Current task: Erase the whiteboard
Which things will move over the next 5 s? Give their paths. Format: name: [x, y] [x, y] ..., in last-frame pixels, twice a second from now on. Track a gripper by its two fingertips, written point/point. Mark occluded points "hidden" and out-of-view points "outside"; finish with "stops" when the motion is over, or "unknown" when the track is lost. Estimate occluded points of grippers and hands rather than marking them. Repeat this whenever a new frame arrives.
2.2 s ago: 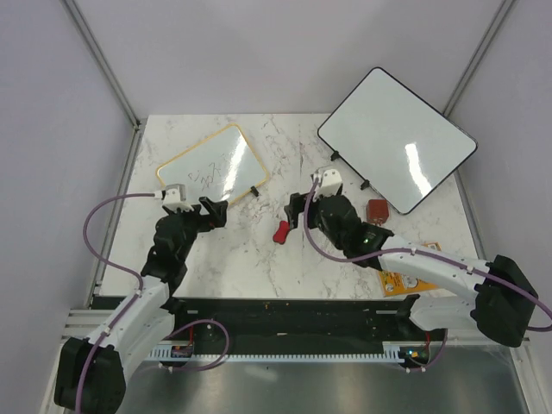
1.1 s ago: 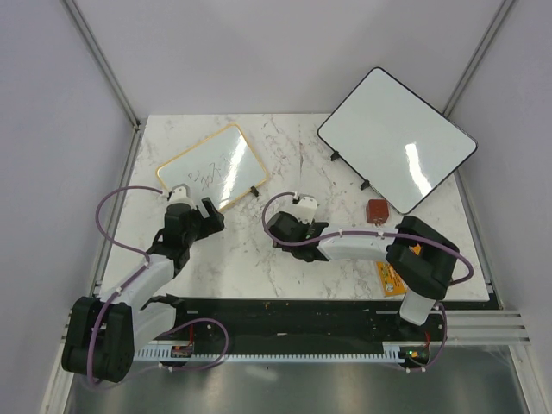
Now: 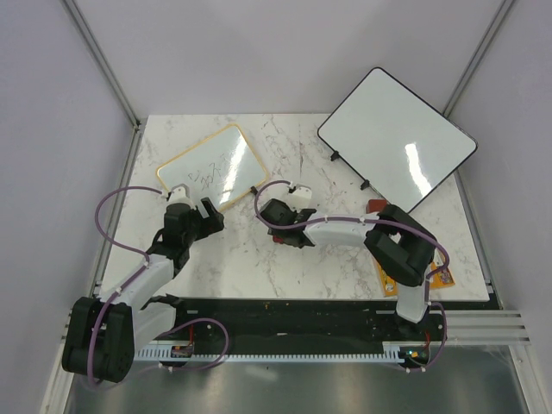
red bone-shaped eraser: [281, 232] [281, 232] [281, 233] [284, 232] [285, 213] [282, 198] [275, 192] [265, 186] [251, 173] hidden hidden
robot's left gripper: [197, 224]/[220, 216] [197, 224]/[220, 216] [196, 225]/[220, 216] [186, 211]/[209, 202] [170, 200]/[193, 187] [153, 199]/[169, 182] [169, 192]/[182, 181] [180, 196]/[186, 188] [183, 192]/[186, 189] stops
robot's right gripper: [275, 226]/[293, 231] [276, 224]/[287, 226] [276, 225]/[286, 226] [279, 225]/[290, 225] [280, 191]/[292, 190] [273, 186]/[283, 184] [265, 186]/[275, 184] [255, 177]/[264, 174] [240, 168]/[249, 165] [227, 178]/[236, 173] [205, 191]/[213, 184]

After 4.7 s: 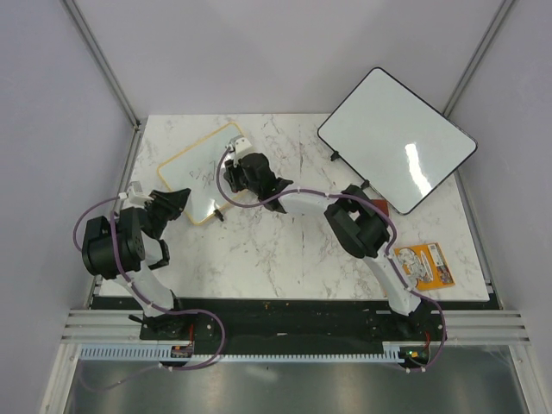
red bone-shaped eraser: hidden hidden hidden hidden hidden [232, 156] [242, 155] hidden hidden hidden [219, 174]
robot's right gripper: [224, 177]/[233, 172] [201, 195]/[209, 188] [239, 162]/[248, 158] [226, 168]/[235, 163] [190, 181]/[199, 174] [205, 165]/[214, 160] [239, 145]/[248, 143] [198, 178]/[206, 172] [223, 158]/[232, 154] [233, 157]/[242, 154] [207, 177]/[214, 171]

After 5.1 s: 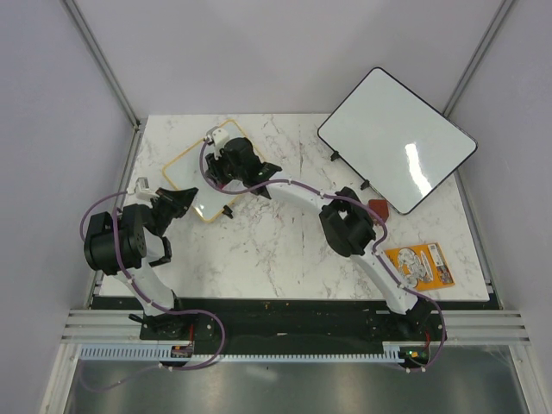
red bone-shaped eraser: [218, 176] hidden [244, 177] [268, 202] [271, 217] [275, 217] [274, 217] [270, 217] [266, 217] [262, 221] [254, 228]
robot's right gripper: [206, 178]/[214, 171] [205, 175]/[213, 168] [229, 171]/[238, 168] [258, 197]/[268, 193] [256, 217]/[275, 208] [268, 216]/[282, 210] [271, 215]/[274, 213] [263, 214]/[275, 209] [261, 215]/[276, 209] [257, 221]/[275, 213] [253, 219]/[272, 210]

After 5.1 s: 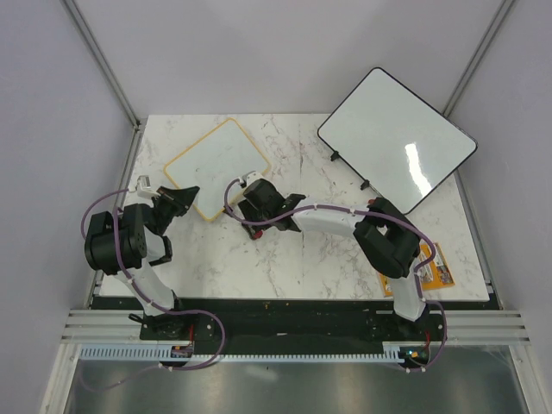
red bone-shaped eraser: [253, 229] [254, 236] [261, 232] [262, 232] [261, 232] [261, 232] [261, 233] [262, 235] [264, 235] stops
robot's left gripper: [197, 188]/[197, 187] [197, 188]/[197, 187] [197, 188]/[197, 187] [198, 195]/[200, 192] [188, 198]/[197, 192] [164, 199]/[172, 194] [229, 206]/[229, 206] [254, 218]/[254, 218] [261, 223]/[261, 223] stops
robot's right gripper: [249, 226]/[267, 216] [251, 235]/[267, 226] [260, 229]/[278, 219] [259, 229]/[278, 218] [259, 229]/[277, 218] [256, 229]/[275, 219] [257, 231]/[276, 221] [256, 233]/[275, 223] [259, 233]/[278, 223] [253, 221]/[273, 211] [256, 232]/[276, 221]

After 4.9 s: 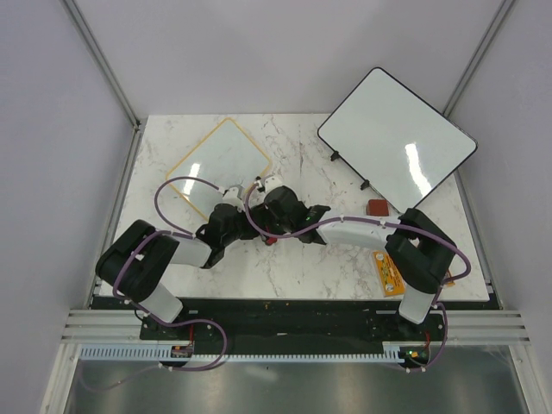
robot's left gripper: [264, 223]/[264, 223] [265, 223]/[265, 223] [265, 223]/[265, 223] [265, 223]/[265, 223] [261, 221]/[261, 221] [261, 225]/[261, 225] [251, 216]/[255, 216] [209, 201]/[226, 196] [189, 193]/[206, 185] [170, 200]/[184, 189] [171, 206]/[184, 197]
robot's right gripper: [256, 232]/[276, 221] [263, 235]/[284, 224] [268, 238]/[290, 227] [264, 247]/[285, 235] [259, 242]/[278, 231] [259, 237]/[281, 225] [259, 241]/[279, 229] [261, 248]/[279, 236] [265, 246]/[275, 240] [267, 242]/[277, 236] [259, 213]/[269, 208]

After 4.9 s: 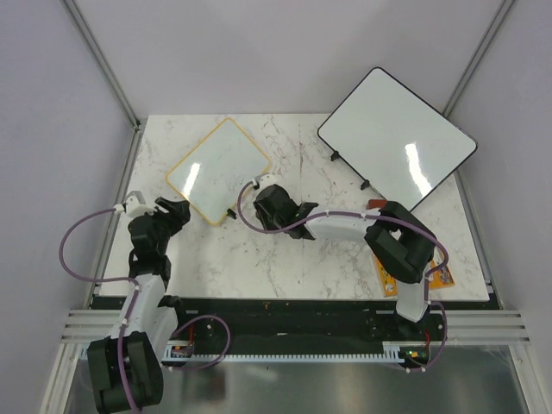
red bone-shaped eraser: hidden [254, 187] [244, 179] [238, 176] [237, 175] [235, 177] [239, 170] [219, 177] [222, 169] [234, 165] [210, 171]
robot's left gripper: [172, 212]/[185, 201] [176, 199]/[188, 191] [185, 191]/[186, 191] [185, 191]/[188, 190] [193, 186]/[193, 186] stops
robot's right gripper: [262, 223]/[272, 218] [246, 185]/[256, 181] [238, 185]/[247, 181] [234, 184]/[242, 180] [232, 184]/[241, 180] [230, 187]/[238, 182] [235, 179]/[244, 176] [222, 189]/[230, 184] [204, 179]/[213, 175] [240, 171]/[249, 169] [205, 181]/[214, 176]

